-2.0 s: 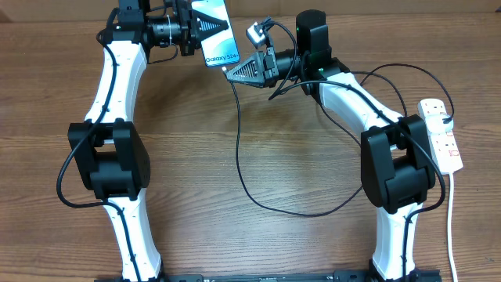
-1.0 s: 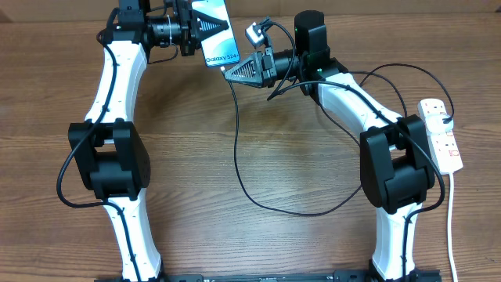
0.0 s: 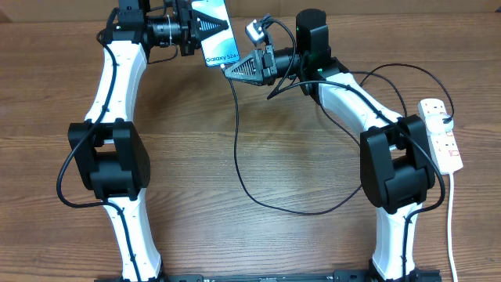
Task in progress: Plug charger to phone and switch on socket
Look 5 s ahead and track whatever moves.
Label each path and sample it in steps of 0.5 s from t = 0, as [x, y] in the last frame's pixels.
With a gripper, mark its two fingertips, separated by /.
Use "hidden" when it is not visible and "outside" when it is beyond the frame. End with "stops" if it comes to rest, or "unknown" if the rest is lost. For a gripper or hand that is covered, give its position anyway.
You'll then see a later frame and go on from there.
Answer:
Galaxy smartphone: [216, 30] [216, 30] [216, 30] [216, 29] [216, 29] [216, 29] [213, 30] [206, 31] [204, 31] [218, 36] [220, 36]
robot's right gripper: [227, 74]/[227, 74] [227, 73]/[227, 73] [228, 75]/[228, 75] [228, 75]/[228, 75] [228, 74]/[228, 74] [230, 72]/[230, 72] [230, 70]/[230, 70] [221, 71]/[221, 71] [217, 67]/[217, 67] [220, 55]/[224, 67] [236, 73]/[235, 81]

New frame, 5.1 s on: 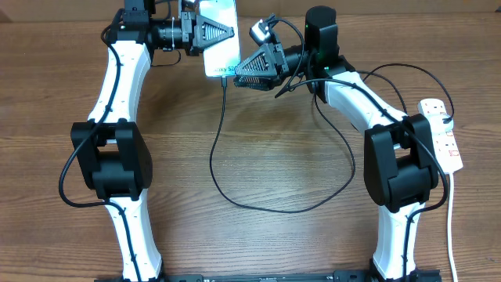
Galaxy smartphone: [219, 36] [219, 37] [220, 39] [225, 49] [233, 56] [232, 46] [231, 42] [230, 42] [228, 42] stops
black charger cable plug: [224, 81] [224, 84] [224, 85] [227, 94] [233, 98] [237, 86] [237, 82] [237, 81] [235, 81] stops
robot's left gripper: [231, 33]/[231, 33] [231, 33]/[231, 33] [232, 36]/[232, 36] [239, 49]/[239, 49] [243, 48]/[243, 48] [242, 41]/[242, 41] [241, 37]/[241, 37] [241, 37]/[241, 37] [240, 37]/[240, 36] [236, 40]/[236, 40] [236, 40]/[236, 40]
robot's right gripper: [237, 74]/[235, 82] [237, 82]/[237, 91] [240, 103]/[255, 112] [252, 116]/[275, 120] [244, 115]/[252, 119] [237, 91]/[239, 95] [237, 88]/[237, 90] [236, 86]/[236, 86] [235, 85]/[235, 85] stops

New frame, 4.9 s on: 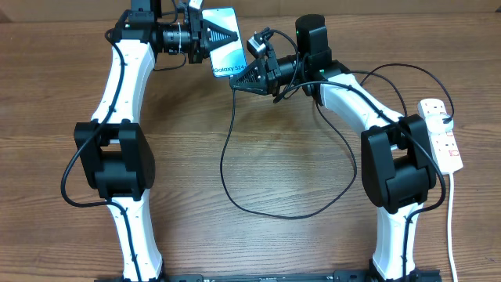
Galaxy smartphone: [225, 42] [225, 43] [225, 43] [241, 53] [236, 58] [211, 68] [214, 90] [217, 111] [218, 120] stops
black charger cable plug: [233, 81] [233, 81] [233, 81] [246, 91] [241, 95] [219, 103] [219, 123] [219, 144] [219, 152] stops
robot's left gripper: [236, 40]/[236, 40] [236, 42]/[236, 42] [236, 43]/[236, 43] [253, 52]/[253, 52] [247, 51]/[247, 51] [216, 69]/[216, 69] [217, 90]/[217, 90] [222, 109]/[222, 109] [221, 118]/[221, 118] stops
robot's right gripper: [232, 84]/[232, 84] [232, 85]/[232, 85] [232, 85]/[232, 85] [234, 62]/[239, 78] [240, 58]/[245, 75] [248, 59]/[252, 76] stops

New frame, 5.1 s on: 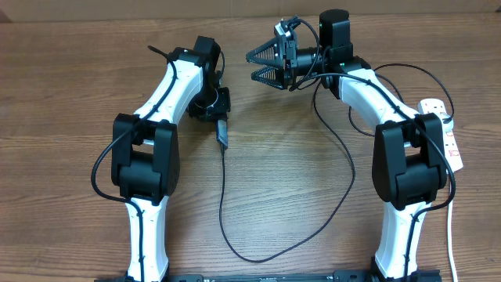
robot's left gripper: [216, 119]/[224, 118] [216, 119]/[223, 118] [218, 119]/[223, 118] [217, 119]/[224, 118] [215, 120]/[226, 118] [215, 120]/[225, 118] [214, 120]/[226, 118] [216, 118]/[216, 118] [177, 120]/[192, 115] [166, 120]/[198, 109] [166, 120]/[198, 109]

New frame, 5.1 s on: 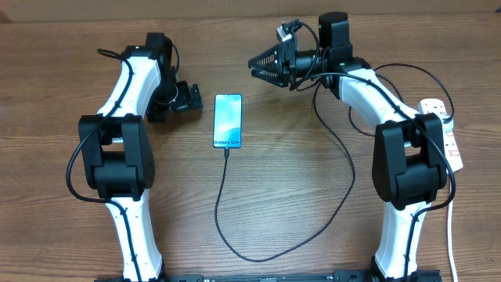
robot's right gripper: [251, 68]/[252, 73] [292, 93]/[292, 93] [426, 88]/[435, 92] [459, 107]/outside [490, 117]/outside [469, 127]/[493, 160] [463, 131]/[487, 163] [459, 134]/[483, 165] [457, 135]/[483, 165] [454, 135]/[479, 165] [452, 137]/[476, 167]

